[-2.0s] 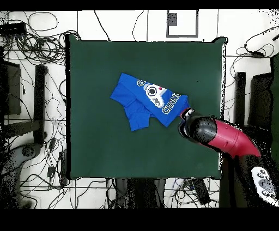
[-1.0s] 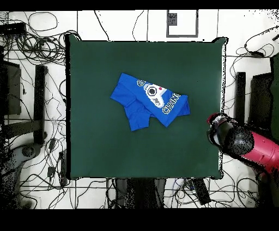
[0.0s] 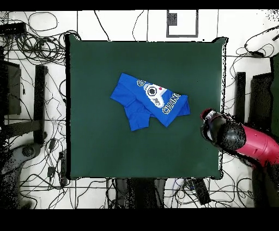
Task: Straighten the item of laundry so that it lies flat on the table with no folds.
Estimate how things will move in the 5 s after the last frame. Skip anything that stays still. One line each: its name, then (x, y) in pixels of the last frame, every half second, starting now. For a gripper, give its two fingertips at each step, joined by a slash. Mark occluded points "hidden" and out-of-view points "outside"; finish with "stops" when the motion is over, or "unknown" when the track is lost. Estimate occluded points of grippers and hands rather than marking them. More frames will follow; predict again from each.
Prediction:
gripper: (209, 111)/(216, 117) (205, 110)/(211, 115) (194, 106)/(201, 112) (189, 104)/(197, 109) (187, 104)/(194, 109) (183, 103)/(190, 108) (180, 104)/(187, 109) (175, 103)/(182, 109) (171, 103)/(178, 108) (170, 104)/(177, 110) (169, 107)/(176, 113)

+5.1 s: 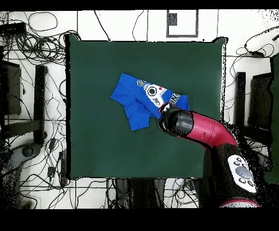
gripper: (168, 108)/(175, 113) (166, 111)/(172, 117) (164, 113)/(171, 119) (164, 113)/(171, 119) (165, 113)/(171, 119) (167, 113)/(173, 119) (169, 112)/(175, 118) (170, 110)/(176, 115) (170, 110)/(176, 115) (170, 110)/(176, 116) (168, 115)/(174, 120)

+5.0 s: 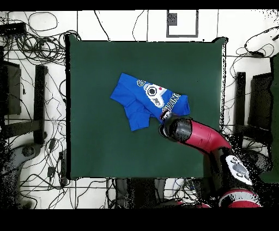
gripper: (168, 115)/(174, 120) (168, 119)/(174, 124) (173, 123)/(179, 129) (172, 126)/(178, 132) (172, 127)/(177, 132) (172, 126)/(177, 132) (175, 124)/(180, 129) stops

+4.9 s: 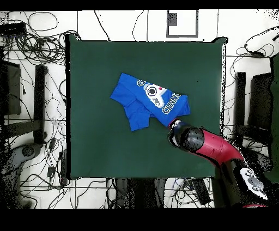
gripper: (176, 123)/(182, 129) (175, 123)/(180, 128) (171, 123)/(177, 128) (173, 121)/(179, 126) (175, 118)/(181, 124) (176, 114)/(182, 120) (173, 110)/(180, 116) (173, 110)/(179, 116) (173, 112)/(179, 118) (173, 111)/(179, 117) (171, 110)/(177, 116)

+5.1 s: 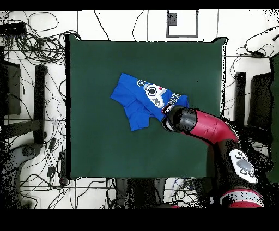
gripper: (170, 110)/(177, 116) (170, 109)/(176, 114) (168, 108)/(174, 113) (167, 108)/(173, 113) (168, 109)/(174, 115) (168, 110)/(174, 115) (168, 110)/(174, 115) (168, 109)/(174, 115) (167, 109)/(173, 115) (164, 113)/(170, 118) (161, 119)/(167, 124)

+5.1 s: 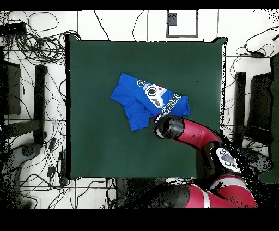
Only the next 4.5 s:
gripper: (160, 120)/(166, 125) (161, 119)/(167, 125) (165, 120)/(171, 125) (169, 120)/(174, 125) (169, 120)/(174, 125) (170, 121)/(173, 124) (171, 123)/(171, 123) stops

